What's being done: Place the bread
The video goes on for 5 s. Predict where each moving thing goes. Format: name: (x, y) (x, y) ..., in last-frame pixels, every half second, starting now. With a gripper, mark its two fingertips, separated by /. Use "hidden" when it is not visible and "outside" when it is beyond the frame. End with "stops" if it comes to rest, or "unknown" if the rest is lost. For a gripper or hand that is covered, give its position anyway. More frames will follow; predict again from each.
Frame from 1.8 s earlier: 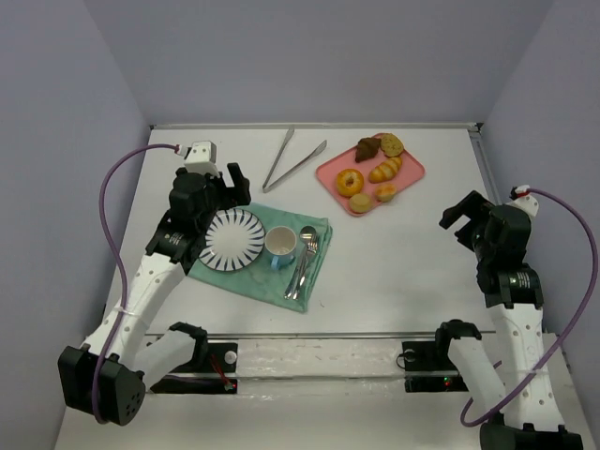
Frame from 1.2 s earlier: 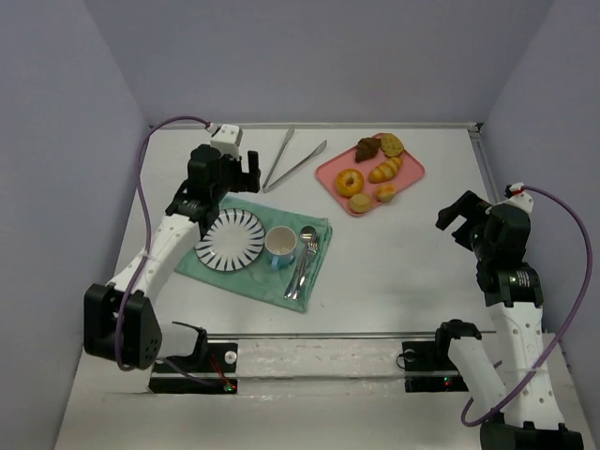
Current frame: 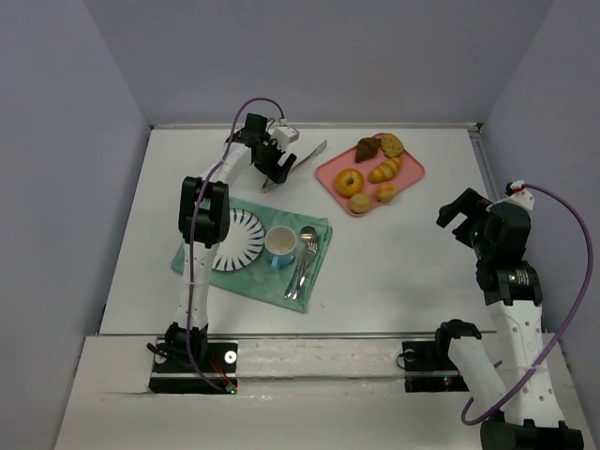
metal tongs: (292, 159) (291, 157) (286, 152) (279, 108) (291, 100) (312, 137) (316, 178) (319, 186) (319, 180) (309, 159) (245, 186)
orange bagel: (350, 182) (350, 182) (350, 182) (350, 182) (350, 182) (350, 182) (350, 182) (350, 182) (349, 172) (336, 143) (252, 162)
robot's left gripper: (269, 166)/(286, 180) (276, 160)/(292, 176) (281, 165)/(284, 168) (270, 117)/(275, 119) (277, 126)/(287, 129) (302, 146)/(314, 150) (302, 186)/(315, 189) (308, 192)/(321, 195) (313, 190)/(318, 191) (306, 164)/(311, 165) (231, 183)/(237, 181)

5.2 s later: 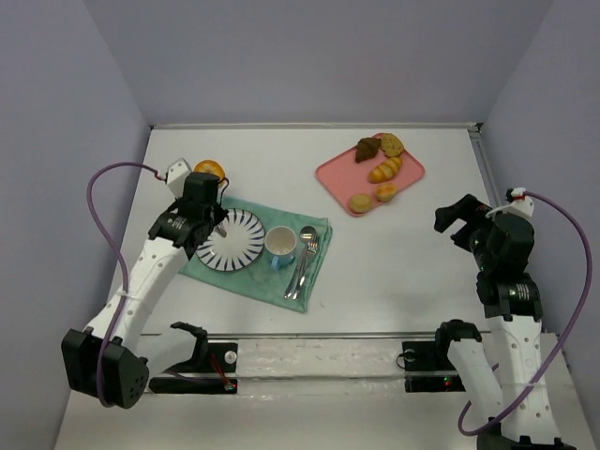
metal tongs: (213, 202) (211, 243) (215, 246) (256, 195) (322, 182) (344, 198) (340, 203) (327, 187) (266, 209) (243, 251) (240, 254)
orange bagel: (209, 175) (220, 217) (225, 231) (225, 232) (225, 232) (225, 232) hidden (225, 232) hidden hidden (217, 231)
round tan bun: (360, 202) (360, 202) (360, 202) (360, 202) (360, 202) (358, 202) (354, 199) (339, 176) (270, 191) hidden hidden
robot's left gripper: (211, 212)/(216, 209) (212, 254)/(217, 251) (206, 263)/(221, 252) (227, 213)/(240, 206) (316, 189)/(330, 192) (330, 205)/(345, 210) (325, 210)/(341, 215) (323, 202)/(333, 205) (262, 214)/(273, 212) (237, 257)/(250, 254) (231, 262)/(250, 257)

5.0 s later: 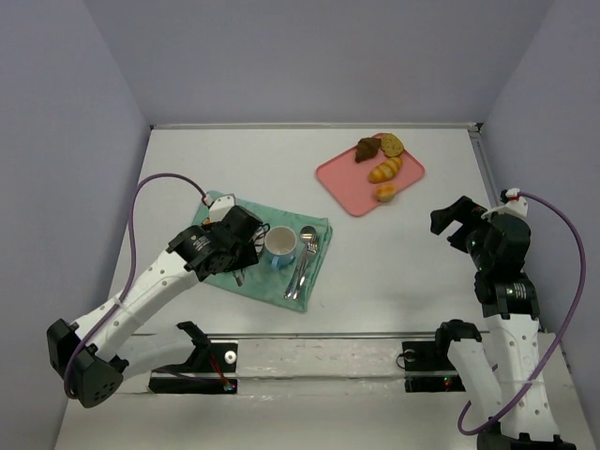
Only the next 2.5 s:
metal tongs: (240, 254) (255, 201) (275, 171) (290, 157) (294, 164) (294, 164)
robot's left gripper: (231, 261)/(250, 256) (239, 220)/(258, 215) (264, 161)/(282, 162) (274, 160)/(290, 166) (262, 157)/(287, 164) (219, 159)/(251, 154)
robot's right gripper: (432, 212)/(461, 225) (432, 212)/(461, 225) (433, 212)/(461, 225) (435, 211)/(465, 226) (439, 210)/(468, 226) (444, 208)/(473, 225)

